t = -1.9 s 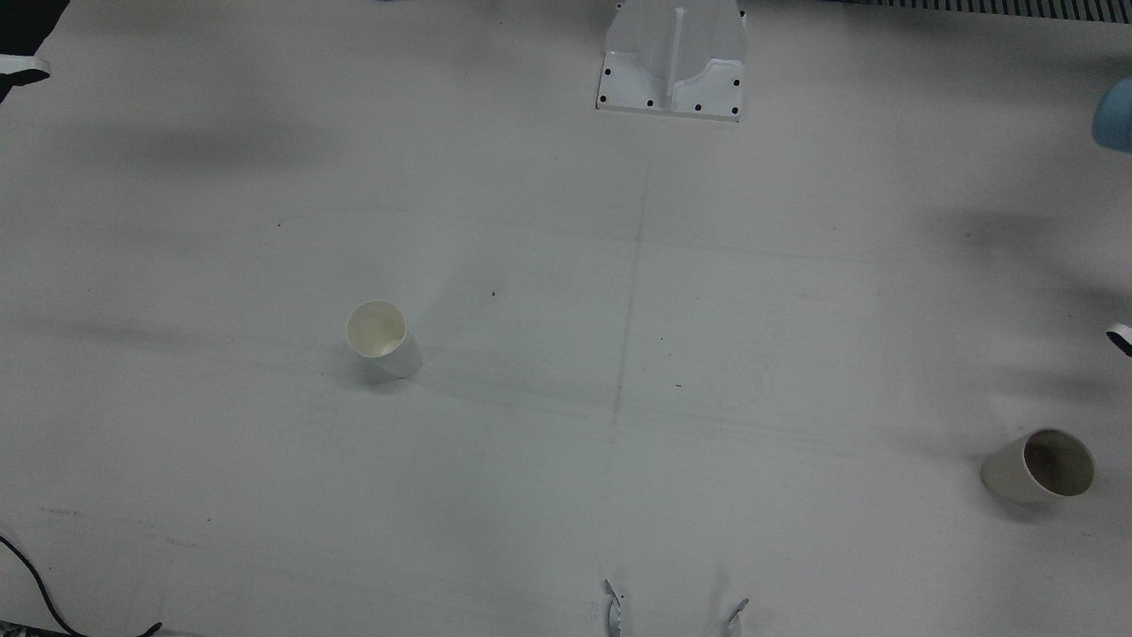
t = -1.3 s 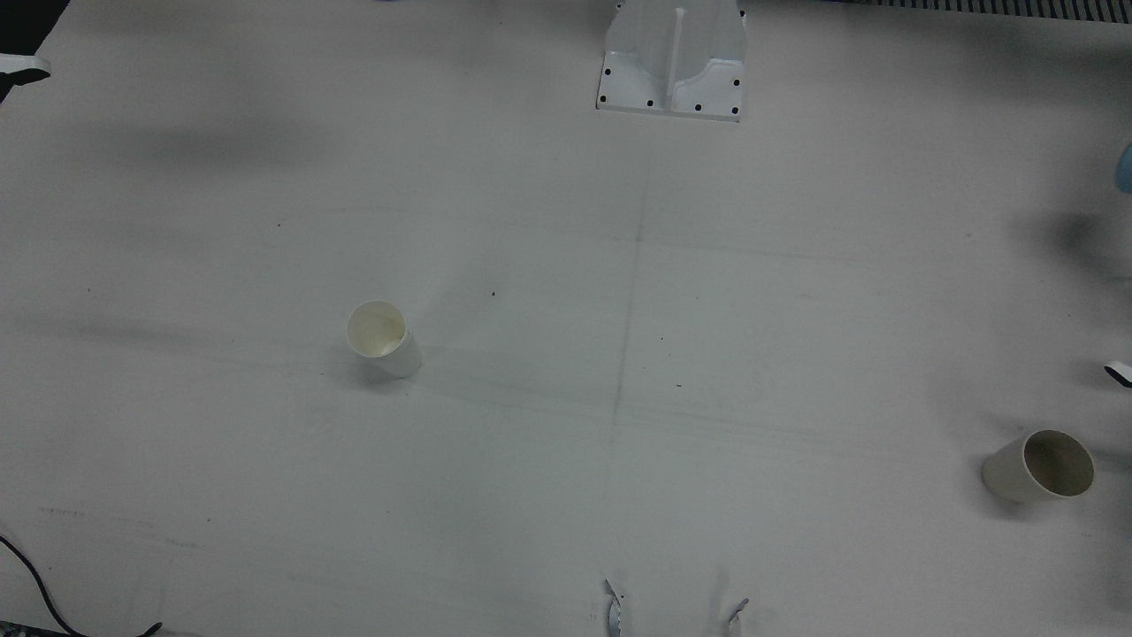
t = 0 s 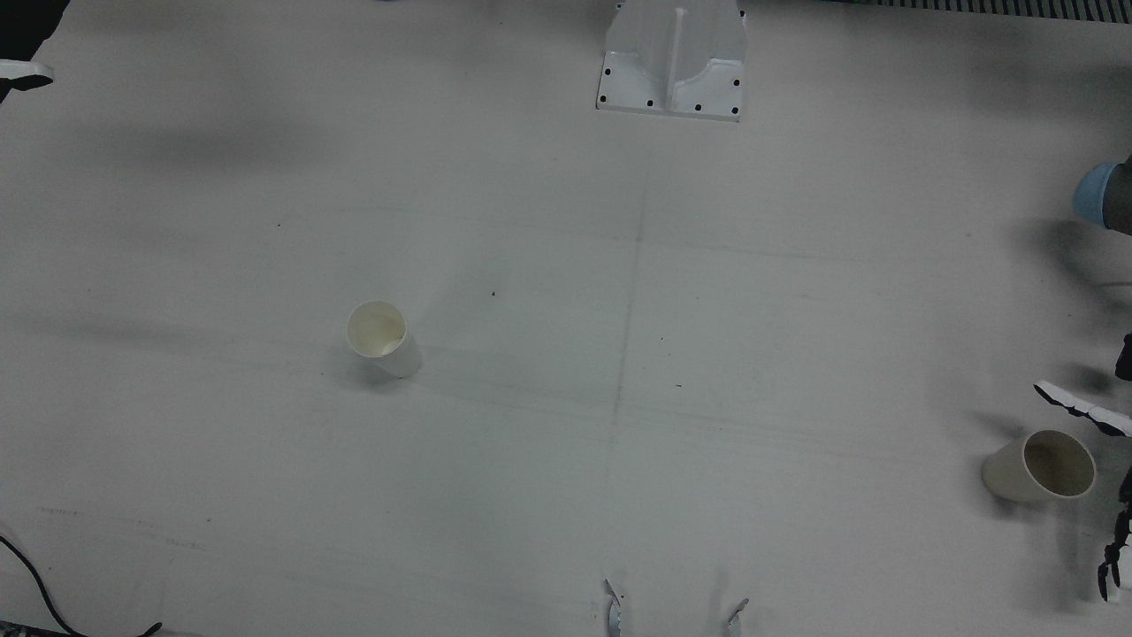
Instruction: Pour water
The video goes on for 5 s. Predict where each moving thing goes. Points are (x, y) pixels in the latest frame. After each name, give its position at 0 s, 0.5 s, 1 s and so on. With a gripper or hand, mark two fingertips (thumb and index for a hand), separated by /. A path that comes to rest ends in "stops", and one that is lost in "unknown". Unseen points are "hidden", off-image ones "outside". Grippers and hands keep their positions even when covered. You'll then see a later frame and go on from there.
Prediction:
beige paper cup: (1036, 465) (1036, 465) (1036, 465) (1034, 464) (1029, 462) (1032, 458) (1046, 454) (1059, 450) (1063, 440) (1057, 424) (1073, 413)
left robot hand: (53, 76)/(0, 212) (55, 88)/(0, 223) (56, 94)/(0, 228) (54, 91)/(0, 226) (52, 88)/(0, 224) (54, 94)/(0, 232) (60, 112)/(0, 252) (66, 129)/(0, 272) (140, 168)/(44, 318) (280, 230)/(134, 385) (319, 262)/(201, 392)
right robot hand: (1035, 384)/(1104, 596) (1028, 391)/(1098, 601) (1023, 395)/(1082, 590) (1011, 394)/(1051, 568) (992, 390)/(1022, 558) (986, 395)/(1009, 541) (994, 411)/(1015, 517) (1003, 427)/(1021, 492) (1002, 426)/(1019, 472) (992, 408)/(1012, 455) (1009, 397)/(1028, 445)

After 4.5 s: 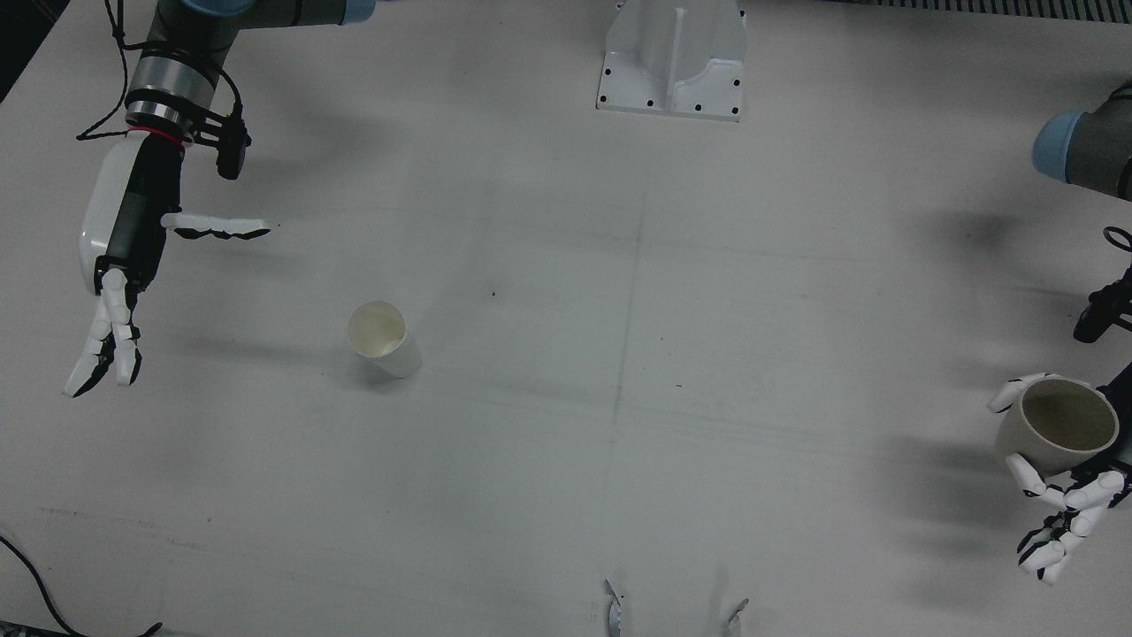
beige paper cup: (1056, 425) (1071, 414) (1078, 409) (1082, 406) stops
left robot hand: (276, 227)/(127, 384) (315, 259)/(195, 392) (364, 271)/(262, 394) (404, 277)/(312, 397) (420, 286)/(336, 401) (431, 292)/(353, 403) (441, 296)/(370, 405) (443, 287)/(370, 405) (437, 286)/(364, 403) stops
right robot hand: (990, 409)/(1010, 457) (1007, 398)/(1027, 446) (1015, 392)/(1035, 439) (1021, 388)/(1039, 436) stops

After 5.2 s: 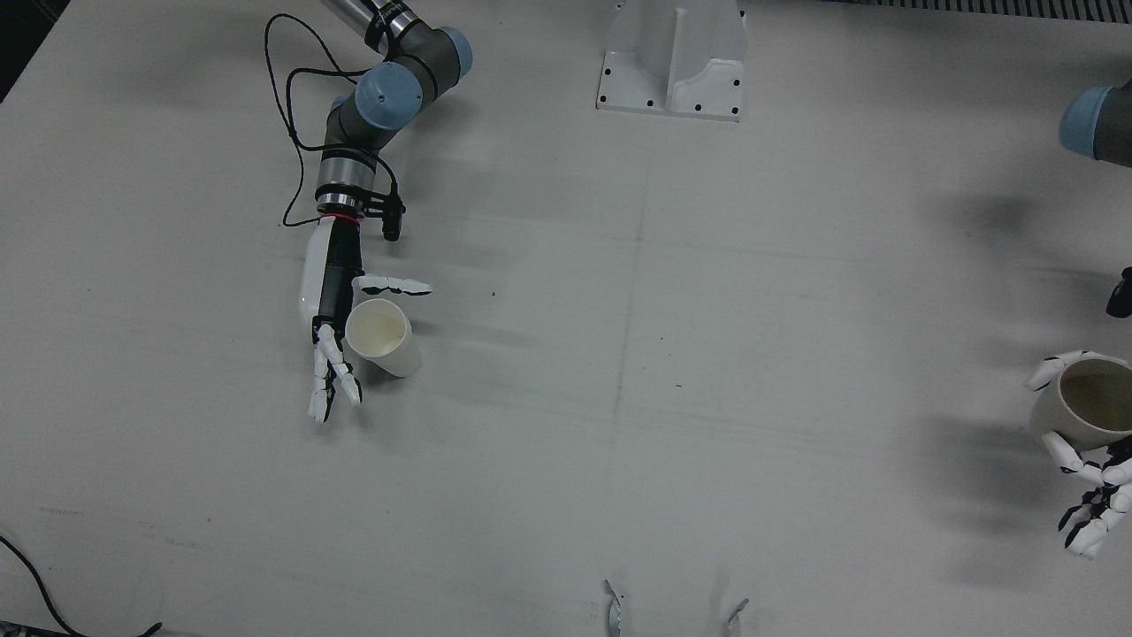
white paper cup: (382, 338) (380, 336) (377, 333) (357, 324) (330, 313) (400, 204) (448, 119) (414, 122) (380, 125) (277, 165) (173, 209)
beige paper cup: (1090, 403) (1085, 404) (1080, 405) (904, 351) (661, 275) (605, 248) (593, 242) (631, 270) (669, 298) (889, 396) (1107, 490)
left robot hand: (432, 290)/(359, 402) (425, 305)/(371, 385) (418, 320)/(382, 368) (399, 315)/(366, 356) (376, 302)/(339, 346) (442, 176)/(421, 234) (488, 79)/(476, 148) (458, 81)/(433, 151) (427, 84)/(391, 155) (331, 136)/(279, 192) (231, 195)/(170, 236)
right robot hand: (1029, 386)/(1045, 432) (1024, 387)/(1041, 433) (1019, 387)/(1036, 433) (877, 325)/(863, 375) (683, 238)/(624, 294) (633, 212)/(568, 266) (621, 208)/(556, 260) (657, 234)/(592, 290) (693, 260)/(629, 319) (874, 365)/(855, 424) (1054, 467)/(1081, 526)
metal two-finger gripper: (605, 580)/(746, 598) (605, 580)/(746, 598) (605, 580)/(746, 598) (605, 580)/(746, 598) (605, 580)/(746, 598) (605, 580)/(746, 598) (605, 579)/(747, 597) (606, 575)/(747, 594) (606, 571)/(748, 592) (655, 572)/(731, 583) (696, 575)/(722, 579)

